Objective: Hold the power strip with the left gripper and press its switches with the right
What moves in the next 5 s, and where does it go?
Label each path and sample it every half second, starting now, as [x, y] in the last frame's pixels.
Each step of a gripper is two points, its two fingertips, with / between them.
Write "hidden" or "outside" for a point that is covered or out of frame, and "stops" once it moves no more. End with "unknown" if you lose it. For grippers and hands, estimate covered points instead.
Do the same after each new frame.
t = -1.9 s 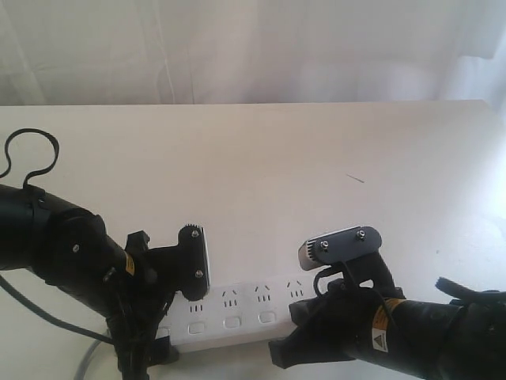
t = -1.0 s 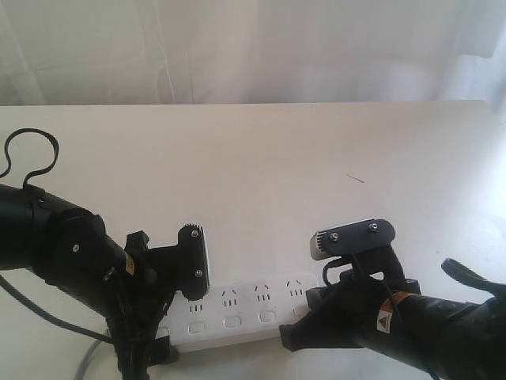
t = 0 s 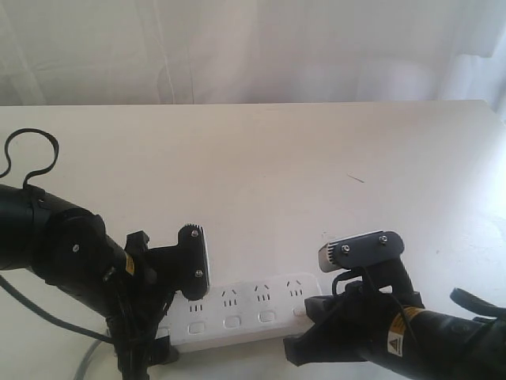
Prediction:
white power strip: [224, 315] [224, 315] [224, 315] [226, 318] [230, 314] [231, 304] stops
left gripper: [176, 354]/[172, 291] [176, 354]/[172, 291] [175, 353]/[172, 290] [175, 351]/[176, 289] [178, 343]/[182, 282] [181, 335]/[182, 274] [173, 334]/[176, 259] [175, 293]/[172, 209] [122, 256]/[120, 217] [89, 232]/[87, 220] [85, 228]/[81, 217]
right gripper: [308, 309]/[306, 300] [295, 306]/[294, 298] [289, 307]/[288, 298] [276, 243]/[280, 233] [348, 125]/[359, 111] [402, 86]/[416, 69] [401, 95]/[415, 77] [413, 96]/[425, 79] outside outside outside

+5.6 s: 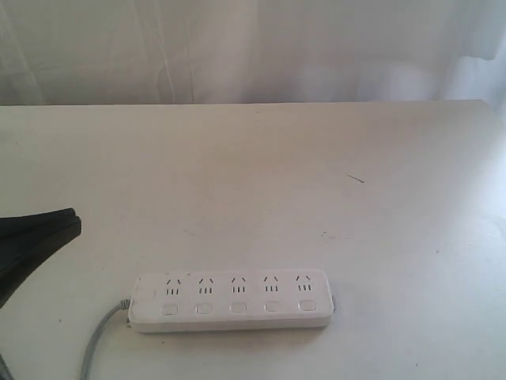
left gripper: [80, 224]/[74, 212] [77, 260]/[71, 249] [81, 266]/[75, 255] [82, 269]/[76, 258] [84, 275]/[77, 264] [85, 279]/[79, 269] [85, 285]/[80, 275] [85, 286]/[80, 276] [86, 291]/[81, 282] [78, 292]/[73, 283] [45, 266]/[39, 258]
right gripper: outside outside outside [471, 294]/[482, 279] [493, 297]/[500, 289] outside outside [494, 312]/[502, 302] [496, 306]/[503, 294] stops

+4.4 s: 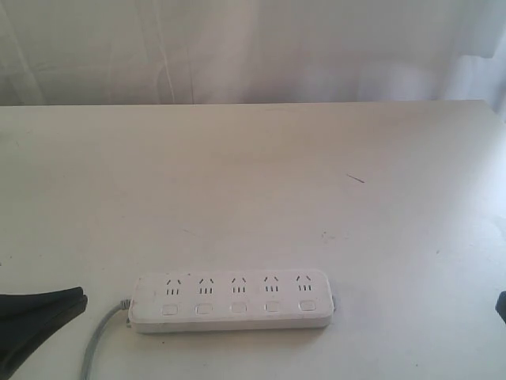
left gripper: [86, 298]/[81, 290] [45, 266]/[39, 258] outside outside outside outside outside outside outside outside outside

